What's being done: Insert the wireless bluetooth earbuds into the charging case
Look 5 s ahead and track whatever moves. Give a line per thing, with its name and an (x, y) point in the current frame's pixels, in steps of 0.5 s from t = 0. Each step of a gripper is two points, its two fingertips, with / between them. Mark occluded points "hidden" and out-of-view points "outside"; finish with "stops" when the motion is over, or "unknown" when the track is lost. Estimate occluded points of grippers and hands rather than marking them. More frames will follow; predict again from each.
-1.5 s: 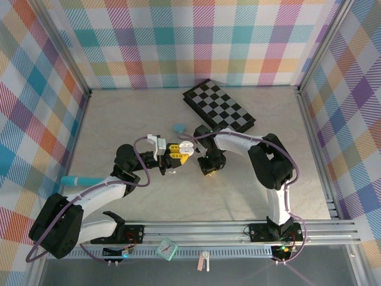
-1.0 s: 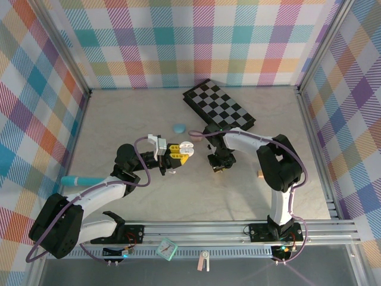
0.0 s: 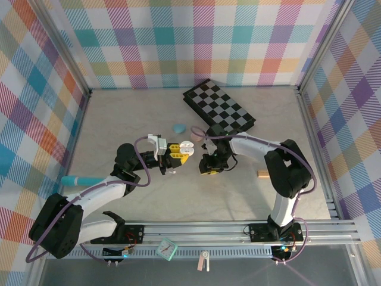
white earbud: (210, 173) (209, 173) (209, 173) (211, 174) (211, 175) (210, 176) (208, 177) (208, 178) (216, 178) (218, 178) (219, 178)
robot's right gripper: (202, 173)/(208, 173) (209, 169)/(216, 169) (208, 171)/(212, 172) (209, 172)/(213, 172) (208, 169)/(213, 169) (206, 176)/(211, 177) (207, 171)/(212, 171) (206, 175)/(210, 175) (215, 175)/(219, 174) (216, 176)/(223, 175) (210, 173)/(217, 173)

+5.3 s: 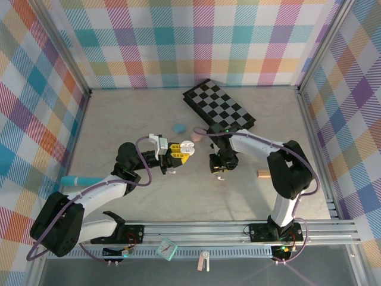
white charging case: (187, 148) (186, 147) (186, 147) (183, 143) (176, 140) stops
white earbud: (220, 178) (221, 177) (222, 175) (228, 173) (228, 173) (227, 174) (224, 178) (221, 180) stops
robot's left gripper: (188, 150)/(188, 154) (187, 150)/(188, 154) (187, 150)/(188, 154) (183, 145)/(184, 148) (173, 139)/(175, 142) stops
robot's right gripper: (215, 172)/(222, 171) (216, 179)/(221, 178) (216, 178)/(219, 177) (221, 171)/(228, 170) (220, 168)/(228, 168) (222, 174)/(227, 174) (215, 179)/(222, 180) (216, 176)/(227, 176) (220, 176)/(228, 175) (221, 175)/(230, 176) (219, 179)/(225, 180)

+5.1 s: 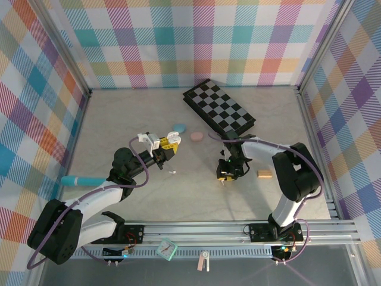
white earbud: (223, 181) (223, 181) (231, 175) (244, 176) (242, 176) (242, 177) (242, 177) (238, 180) stops
robot's right gripper: (219, 179)/(225, 180) (222, 178)/(225, 178) (230, 171)/(233, 171) (247, 175)/(250, 174) (232, 177)/(240, 175) (238, 171)/(246, 172) (235, 172)/(243, 173) (233, 179)/(240, 182) (237, 176)/(244, 179) (235, 178)/(239, 181) (236, 179)/(239, 181)

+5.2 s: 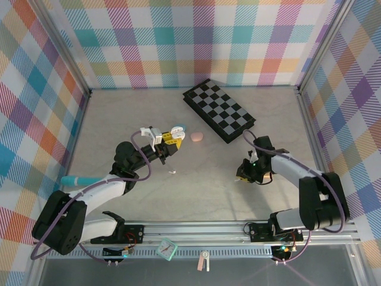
white charging case: (178, 133) (184, 137) (188, 139) (196, 146) (202, 149) (203, 150) (202, 150) (203, 149) (203, 148) (203, 146) (202, 144)
white earbud: (238, 179) (238, 172) (235, 167) (228, 160) (215, 152) (207, 148) (206, 148) hidden hidden hidden (201, 145)
robot's left gripper: (178, 136)/(180, 138) (187, 140)/(189, 143) (188, 142)/(190, 144) (196, 149)/(198, 151) (203, 152)/(204, 154) (204, 153)/(205, 156) (204, 153)/(205, 156) (205, 152)/(206, 155) (205, 151)/(206, 154) (204, 148)/(205, 151) (204, 147)/(205, 150)
robot's right gripper: (238, 176)/(240, 178) (237, 167)/(239, 167) (234, 163)/(237, 163) (229, 158)/(232, 158) (214, 146)/(216, 145) (207, 147)/(210, 145) (206, 147)/(209, 146) (205, 149)/(208, 147) (203, 152)/(207, 149) (204, 148)/(215, 142) (201, 148)/(214, 142)

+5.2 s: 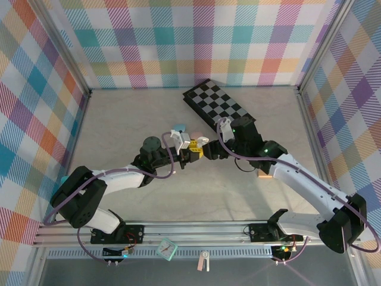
white charging case: (202, 143) (201, 142) (201, 141) (198, 140) (195, 139) (191, 137) (166, 130) (159, 131) stops
white earbud: (201, 145) (200, 144) (200, 143) (197, 142) (195, 140) (192, 139) (167, 131) (161, 133) stops
robot's left gripper: (203, 146)/(205, 149) (203, 144)/(204, 147) (201, 144)/(203, 147) (200, 142)/(201, 145) (199, 142)/(200, 145) (195, 140)/(197, 143) (163, 129)/(166, 132) (160, 134)/(163, 137) stops
robot's right gripper: (204, 148)/(217, 142) (209, 148)/(222, 142) (202, 143)/(215, 137) (210, 144)/(224, 139) (202, 146)/(214, 140) (207, 142)/(219, 138) (194, 153)/(205, 155) (176, 167)/(183, 170) (171, 169)/(178, 173) (168, 167)/(174, 170) (168, 166)/(175, 168)

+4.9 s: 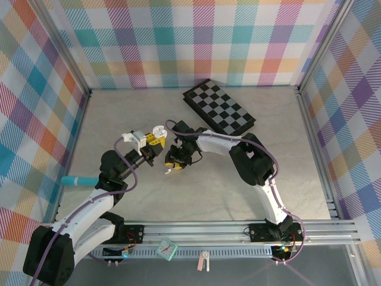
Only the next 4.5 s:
white charging case: (160, 132) (160, 132) (159, 132) (159, 132) (159, 133) (161, 135) (165, 138) (174, 140) (183, 143) (182, 142)
robot's left gripper: (161, 135)/(163, 137) (161, 135)/(163, 137) (160, 135)/(163, 137) (160, 135)/(163, 137) (161, 135)/(163, 138) (161, 136)/(164, 138) (169, 142)/(171, 144) (178, 145)/(180, 147) (184, 146)/(185, 149) (184, 144)/(186, 147)
robot's right gripper: (167, 165)/(173, 167) (165, 169)/(172, 171) (165, 170)/(171, 172) (166, 170)/(172, 171) (168, 170)/(172, 171) (177, 169)/(180, 169) (191, 154)/(195, 153) (190, 140)/(194, 138) (184, 139)/(187, 137) (181, 140)/(185, 138)

